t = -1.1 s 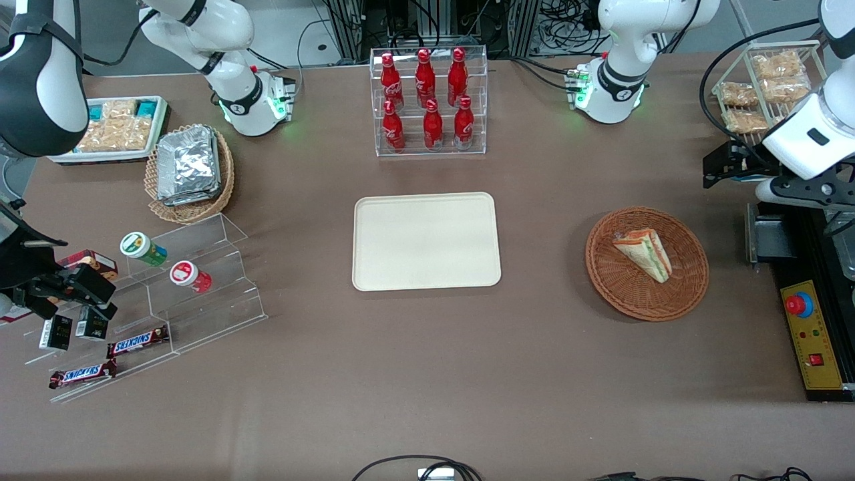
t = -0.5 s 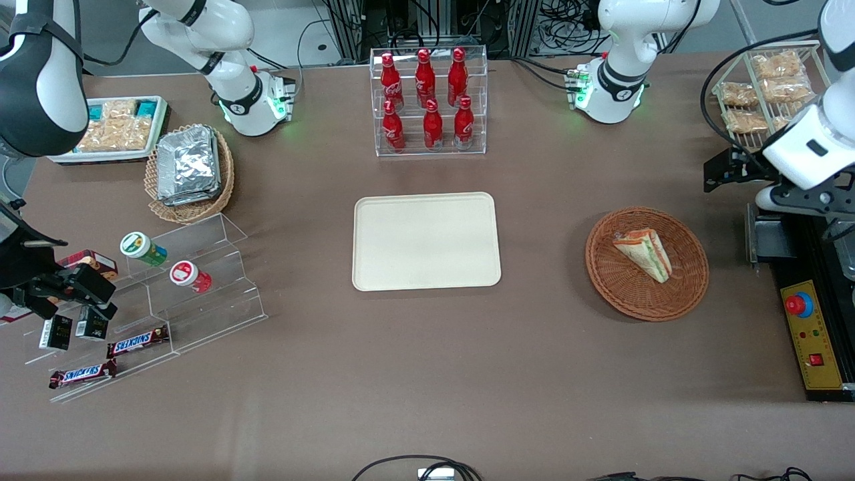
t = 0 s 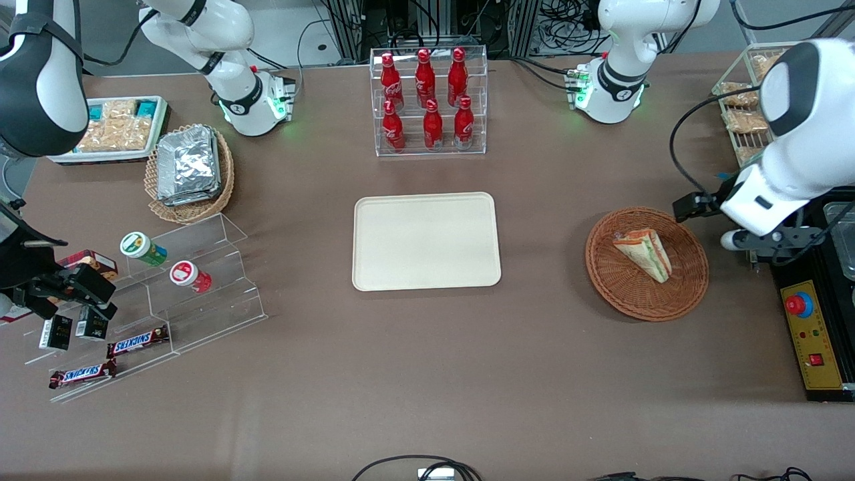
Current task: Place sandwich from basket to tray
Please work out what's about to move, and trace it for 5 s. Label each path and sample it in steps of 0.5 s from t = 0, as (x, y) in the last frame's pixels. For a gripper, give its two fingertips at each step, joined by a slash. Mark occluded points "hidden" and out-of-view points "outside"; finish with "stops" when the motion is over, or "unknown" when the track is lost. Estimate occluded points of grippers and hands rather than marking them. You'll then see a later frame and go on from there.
wrapped triangular sandwich: (644, 254) (644, 254) (644, 254) (644, 254) (644, 254) (644, 254) (644, 254) (635, 253) (615, 252) (595, 252) (560, 245)
gripper: (680, 218)/(728, 216) (657, 236)/(697, 224) (648, 241)/(683, 224) (642, 248)/(672, 228) (632, 257)/(659, 235) (630, 259)/(656, 238) (634, 255)/(649, 243) (643, 250)/(651, 244) (659, 240)/(666, 237) (611, 238)/(620, 237) (537, 224)/(546, 225)

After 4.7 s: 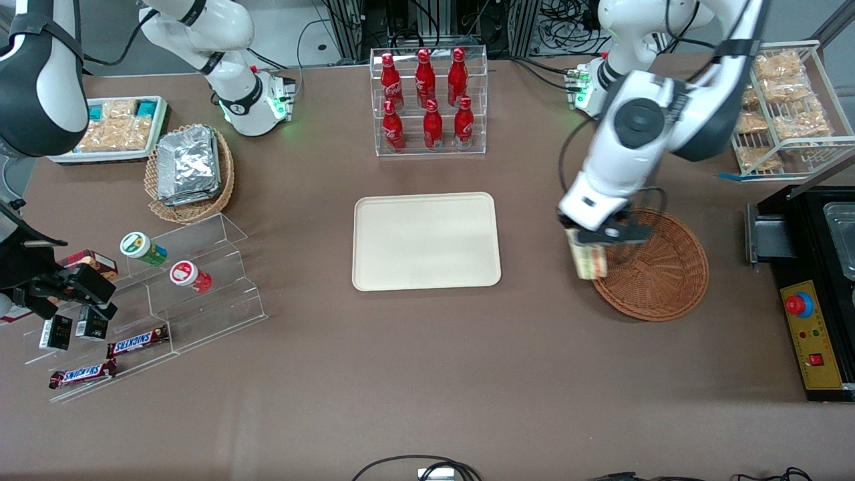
wrapped triangular sandwich: (588, 251) (544, 242) (501, 232) (468, 228) (461, 231) stops
gripper: (578, 232)/(587, 231) (519, 219)/(527, 220) (485, 209)/(493, 210) (464, 212)/(471, 213) (458, 219)/(464, 220) (454, 218)/(465, 219) (441, 220)/(475, 222) (450, 245)/(487, 241) (507, 267)/(547, 254) (550, 268)/(592, 251) (624, 246)/(673, 234)

